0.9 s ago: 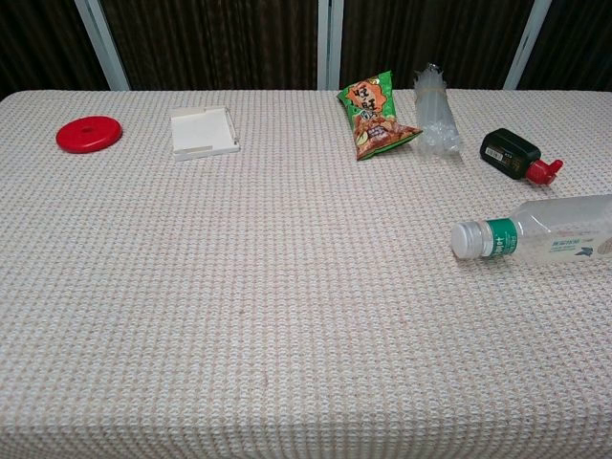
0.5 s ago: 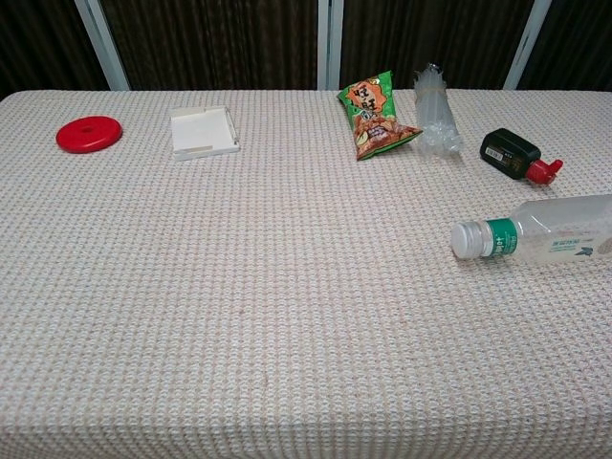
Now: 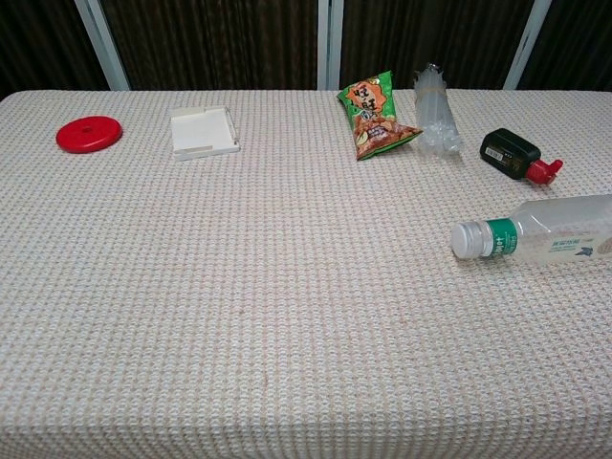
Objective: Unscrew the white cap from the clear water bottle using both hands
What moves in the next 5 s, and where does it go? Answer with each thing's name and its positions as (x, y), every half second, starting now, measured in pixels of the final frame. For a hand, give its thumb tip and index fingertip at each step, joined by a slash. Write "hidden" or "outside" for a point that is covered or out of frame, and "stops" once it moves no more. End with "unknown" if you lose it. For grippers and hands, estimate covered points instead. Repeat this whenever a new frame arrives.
clear plastic bottle: (560, 230) (560, 230) (560, 230) (552, 228) (430, 166) (325, 135) (283, 132) (277, 135) (274, 133) (269, 140) (271, 133)
white bottle cap: (466, 240) (466, 240) (466, 240) (457, 236) (339, 143) (225, 91) (181, 84) (175, 87) (173, 86) (168, 93) (169, 85)
left robot hand: outside outside outside outside outside (95, 122)/(134, 0) (144, 122)/(181, 0) (170, 119)/(201, 0) (168, 119)/(200, 0) (173, 113)/(200, 0) (171, 118)/(199, 0)
right robot hand: outside (610, 232)/(572, 155) (587, 252)/(542, 180) (567, 248)/(537, 203) (450, 191)/(427, 132) (348, 164)/(332, 102) (310, 163)/(294, 99) (304, 167)/(288, 103) (301, 164)/(286, 102) (296, 170)/(282, 107) (299, 164)/(284, 100)

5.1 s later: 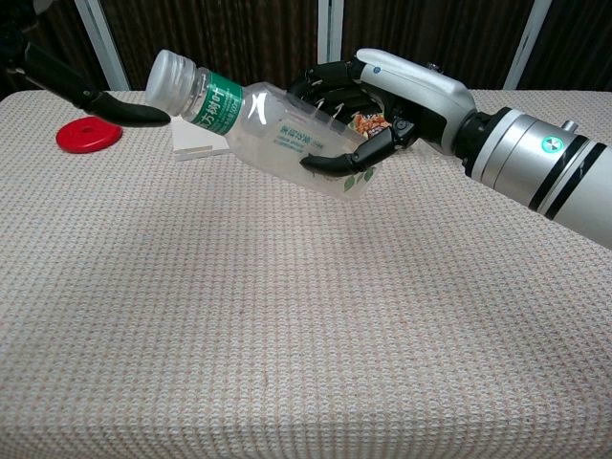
clear plastic bottle: (272, 131) (266, 143) (269, 139) (274, 136) (277, 131) (277, 128) (278, 125) (281, 122) (305, 125) (373, 156) (392, 182)
white bottle cap: (169, 82) (165, 97) (165, 92) (169, 88) (171, 80) (170, 74) (170, 67) (169, 60) (142, 66) (88, 147) (121, 233)
left robot hand: (170, 120)/(199, 0) (176, 113)/(202, 0) (173, 119)/(201, 0) (171, 129)/(200, 0) (163, 118)/(191, 19) (163, 103)/(189, 35) (170, 94)/(188, 39) (172, 88)/(184, 35) (147, 94)/(161, 43) (85, 163)/(106, 124) (98, 227)/(130, 187)
right robot hand: (299, 162)/(285, 99) (295, 173)/(281, 108) (298, 170)/(284, 106) (302, 166)/(287, 103) (304, 162)/(290, 99) (303, 158)/(291, 96) (304, 155)/(292, 93) (307, 153)/(296, 91) (331, 155)/(319, 93) (395, 180)/(377, 122) (416, 202)/(392, 145)

